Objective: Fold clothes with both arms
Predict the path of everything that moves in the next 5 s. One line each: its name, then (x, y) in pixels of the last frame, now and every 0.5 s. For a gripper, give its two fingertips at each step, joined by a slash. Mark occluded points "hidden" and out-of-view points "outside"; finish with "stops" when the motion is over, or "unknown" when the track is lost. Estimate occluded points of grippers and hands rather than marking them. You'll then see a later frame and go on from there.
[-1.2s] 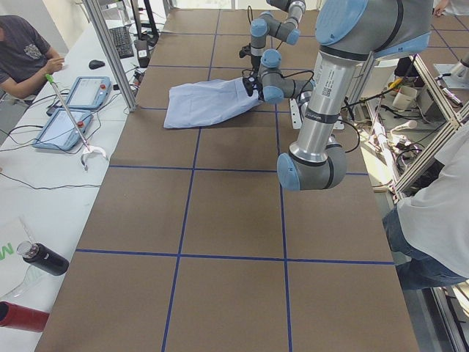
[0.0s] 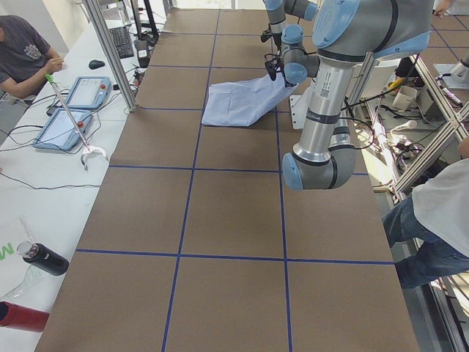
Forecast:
light blue shirt: (245, 101) (240, 102) (235, 103) (230, 104) stops
robot's left gripper: (287, 86)/(287, 86) (270, 84)/(270, 83) (243, 88)/(243, 88) (228, 94)/(228, 94) (219, 99)/(219, 98) (216, 103)/(216, 103) (216, 103)/(216, 103) (215, 109)/(211, 97) (205, 112)/(201, 96) (185, 130)/(187, 113) (163, 174)/(171, 155)
robot's right gripper: (288, 67)/(288, 67) (274, 64)/(274, 64) (252, 61)/(252, 61) (234, 67)/(235, 67) (222, 74)/(222, 74) (215, 79)/(216, 79) (215, 81)/(216, 79) (209, 81)/(218, 75) (206, 68)/(214, 62) (208, 46)/(212, 39) (216, 27)/(217, 20)

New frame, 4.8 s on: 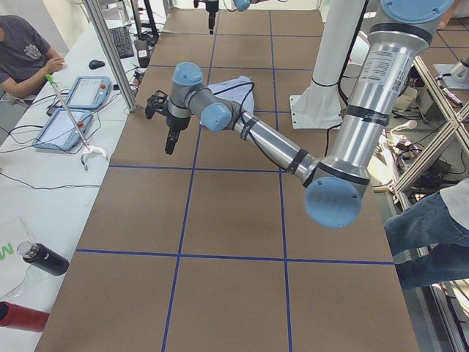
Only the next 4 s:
robot's left gripper: (169, 154)/(175, 137) (160, 208)/(170, 186) (164, 245)/(174, 220) (170, 258)/(178, 233) (195, 258)/(199, 232) (205, 266)/(210, 239) (204, 265)/(209, 238) stops
robot's right gripper: (213, 34)/(214, 26) (224, 17)/(223, 11) (229, 10)/(230, 4) (231, 11)/(233, 4) (236, 14)/(238, 7) (237, 12)/(239, 6) (236, 7)/(238, 1) stops

